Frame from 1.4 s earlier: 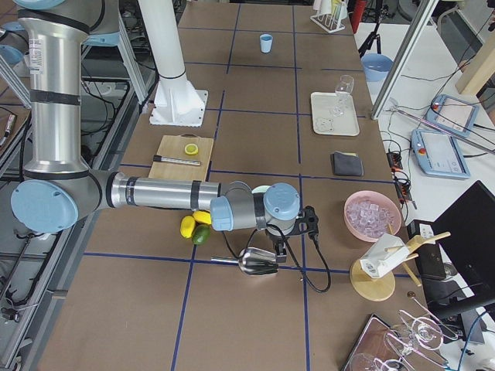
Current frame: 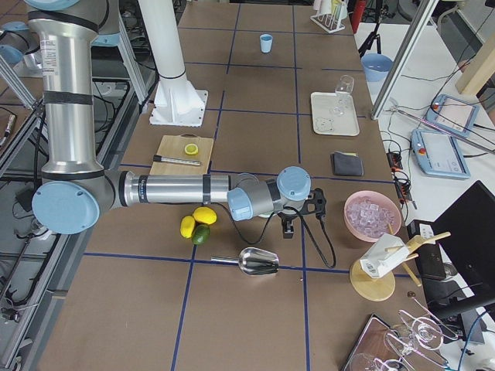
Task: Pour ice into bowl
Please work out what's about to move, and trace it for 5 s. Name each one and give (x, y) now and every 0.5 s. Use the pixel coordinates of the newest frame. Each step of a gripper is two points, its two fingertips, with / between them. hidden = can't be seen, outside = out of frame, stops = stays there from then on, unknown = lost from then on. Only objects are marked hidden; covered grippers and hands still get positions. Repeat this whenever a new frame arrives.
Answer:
pale green bowl: (264, 201) (264, 201) (264, 201) (264, 201) (265, 194) (274, 167) (283, 135) (278, 115) (274, 96) (270, 83) (266, 84)
robot's left gripper: outside outside/(286, 0) outside/(286, 1) outside/(286, 1) outside/(286, 5) (282, 5)/(279, 12) (269, 15)/(267, 21) (259, 31)/(258, 38) (256, 36)/(257, 43) (263, 35)/(264, 42) (267, 36)/(269, 44)
robot's right gripper: (284, 206)/(286, 231) (277, 197)/(276, 219) (264, 205)/(262, 226) (260, 212)/(260, 224) (260, 209)/(260, 211) (268, 184)/(268, 186) (281, 142)/(281, 144) (278, 110)/(278, 111) (270, 92)/(270, 93) (265, 92)/(264, 93) (259, 93)/(259, 94)

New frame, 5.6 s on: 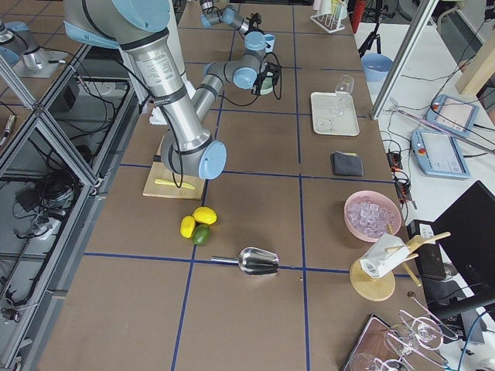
light blue cup: (268, 43) (269, 42) (270, 40) (272, 35) (274, 34) (276, 37) (276, 43) (270, 56) (268, 57) stops
robot's left gripper: (268, 39)/(270, 47) (270, 42)/(271, 48) (271, 39)/(272, 45) (274, 33)/(274, 39) (277, 31)/(277, 37) (280, 31)/(279, 39) (281, 42)/(279, 52) (273, 54)/(270, 66) (271, 52)/(269, 64) stops
robot's right gripper: (258, 94)/(258, 95) (258, 94)/(258, 95) (256, 94)/(256, 95) (258, 91)/(257, 92) (259, 92)/(258, 93) (265, 78)/(263, 89) (268, 80)/(265, 95) (267, 90)/(264, 106) stops

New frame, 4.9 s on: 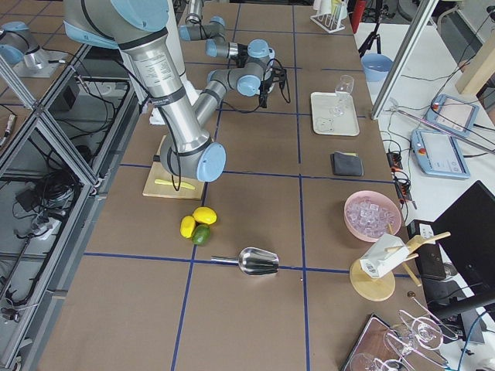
light blue cup: (267, 54) (267, 53) (267, 53) (268, 52) (268, 51) (268, 50) (268, 45) (268, 39) (269, 33) (271, 29) (273, 25)
robot's left gripper: (272, 52)/(268, 62) (273, 53)/(268, 60) (273, 54)/(269, 58) (273, 54)/(269, 58) (273, 53)/(269, 57) (273, 50)/(268, 56) (274, 48)/(268, 58) (276, 38)/(270, 50) (275, 31)/(271, 41) (272, 30)/(270, 39) (276, 23)/(274, 31)
robot's right gripper: (267, 92)/(265, 107) (267, 92)/(264, 107) (267, 91)/(264, 106) (266, 91)/(264, 106) (266, 91)/(264, 106) (265, 91)/(263, 106) (264, 90)/(262, 105) (264, 90)/(262, 105) (265, 86)/(262, 100) (268, 83)/(265, 96) (264, 86)/(261, 98)

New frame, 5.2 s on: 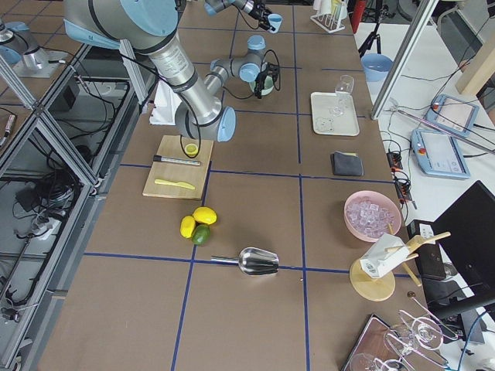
pale green bowl: (262, 85) (268, 83) (273, 82) (277, 81) (275, 91) (272, 101) (269, 110) (266, 120) (257, 141) (256, 175) (259, 193)
light blue cup: (274, 23) (274, 26) (273, 28) (273, 31) (272, 34) (271, 38) stops
robot's left gripper: (277, 22)/(275, 30) (277, 23)/(275, 31) (275, 26)/(275, 32) (274, 31)/(275, 36) (273, 36)/(274, 42) (272, 38)/(273, 44) (272, 36)/(272, 45) (272, 33)/(272, 42) (274, 20)/(274, 29) (282, 6)/(281, 17) (283, 4)/(282, 15)
robot's right gripper: (262, 88)/(259, 98) (260, 91)/(260, 92) (269, 84)/(268, 84) (275, 92)/(274, 92) (272, 104)/(272, 105) (270, 113)/(269, 114) (268, 120)/(268, 121) (264, 130)/(264, 131) (255, 151)/(255, 152) (256, 188)/(256, 189) (259, 207)/(259, 208)

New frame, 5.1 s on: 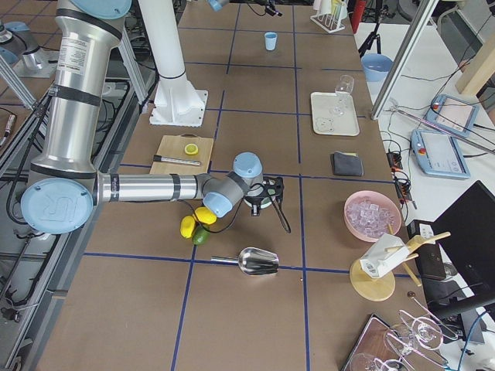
robot's left gripper: (283, 4)/(282, 15) (282, 6)/(280, 17) outside/(282, 10) outside/(282, 8) (277, 1)/(272, 9) (268, 0)/(265, 7) outside/(267, 4) outside outside stops
robot's right gripper: (259, 208)/(259, 209) (261, 206)/(262, 220) (264, 215)/(268, 237) (266, 217)/(273, 239) (263, 225)/(270, 249) (266, 222)/(272, 247) (266, 223)/(269, 250) stops

